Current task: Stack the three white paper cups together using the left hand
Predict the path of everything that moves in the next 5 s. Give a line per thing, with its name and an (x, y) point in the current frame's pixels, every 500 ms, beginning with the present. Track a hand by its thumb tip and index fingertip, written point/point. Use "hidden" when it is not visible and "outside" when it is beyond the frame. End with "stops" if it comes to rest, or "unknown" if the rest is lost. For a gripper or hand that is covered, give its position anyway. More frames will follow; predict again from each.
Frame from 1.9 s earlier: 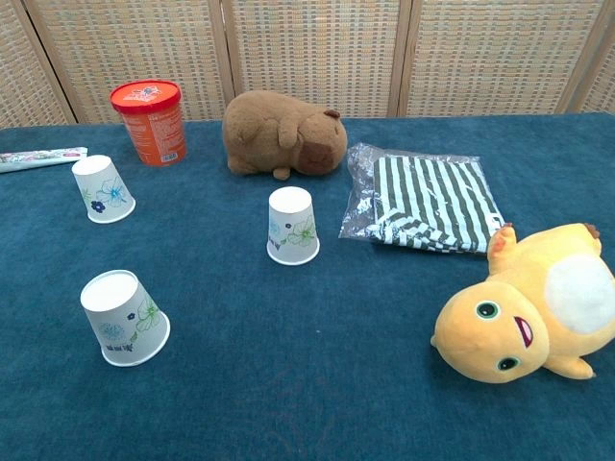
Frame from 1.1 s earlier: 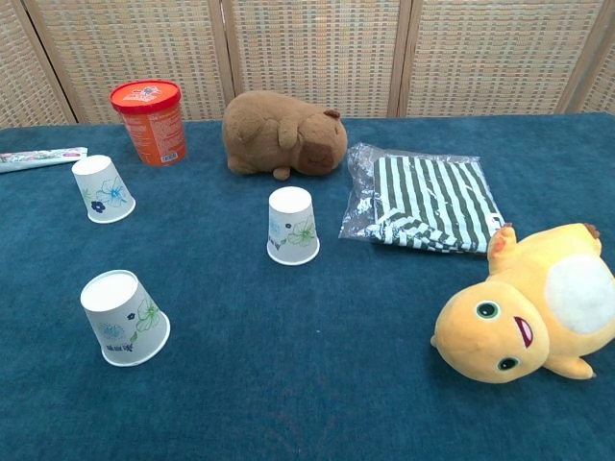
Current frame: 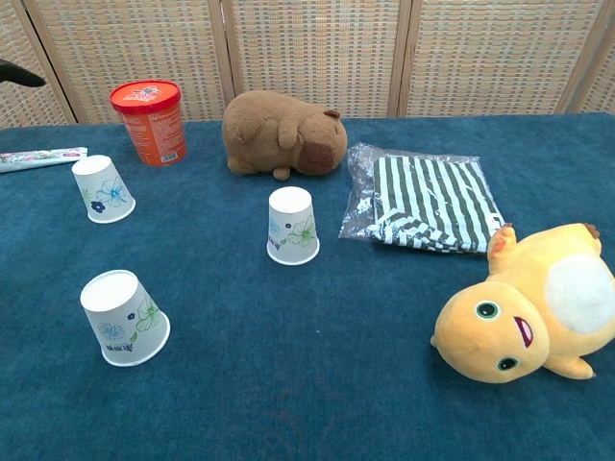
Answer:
white paper cup with green flower: (292, 227) (292, 227) (292, 227) (292, 227) (292, 227) (292, 227) (286, 219) (261, 181) (148, 197) (72, 240) (85, 267)
five-fingered robot hand: (0, 184)/(44, 84) (118, 183)/(183, 84) (234, 205)/(288, 131) (294, 210)/(335, 152) (276, 221)/(308, 172) (280, 234)/(308, 192) (273, 227)/(298, 186) (239, 187)/(275, 150) (115, 207)/(168, 166) (34, 249)/(94, 208) (49, 278)/(106, 236)

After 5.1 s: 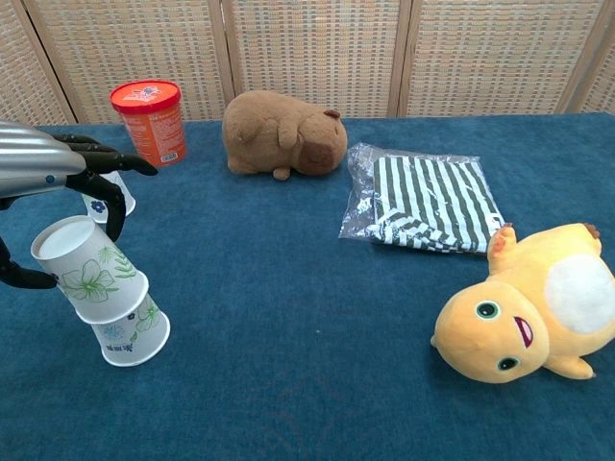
white paper cup with green flower: (91, 271) (118, 309) stops
white paper cup with blue flower: (104, 189) (104, 189) (104, 189) (104, 189) (104, 189) (104, 189) (104, 189) (100, 198) (105, 182) (124, 165) (79, 210)
five-fingered robot hand: (56, 282)/(111, 240) (47, 293)/(153, 201) (27, 206)/(109, 115) (24, 162)/(75, 90) (46, 161)/(80, 113) (71, 185)/(99, 141) (77, 190)/(101, 152) (84, 198)/(97, 165) (82, 181)/(105, 146) (89, 163)/(130, 124) (33, 208)/(94, 166)

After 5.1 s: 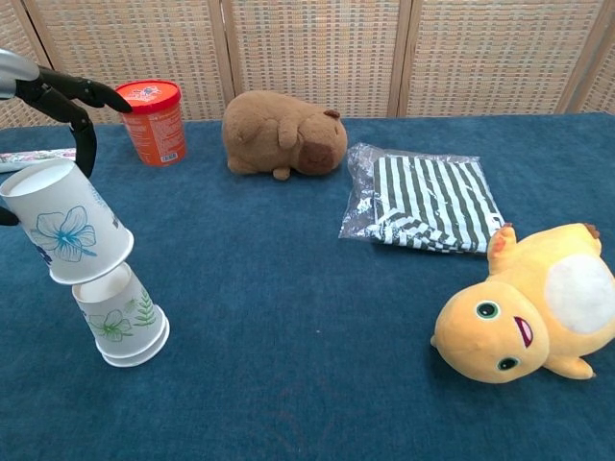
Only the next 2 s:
white paper cup with blue flower: (67, 222) (73, 242) (96, 281) (115, 305) (115, 305)
five-fingered robot hand: (18, 220)/(84, 178) (27, 240)/(89, 200) (42, 265)/(121, 206) (45, 248)/(138, 144) (44, 215)/(114, 89)

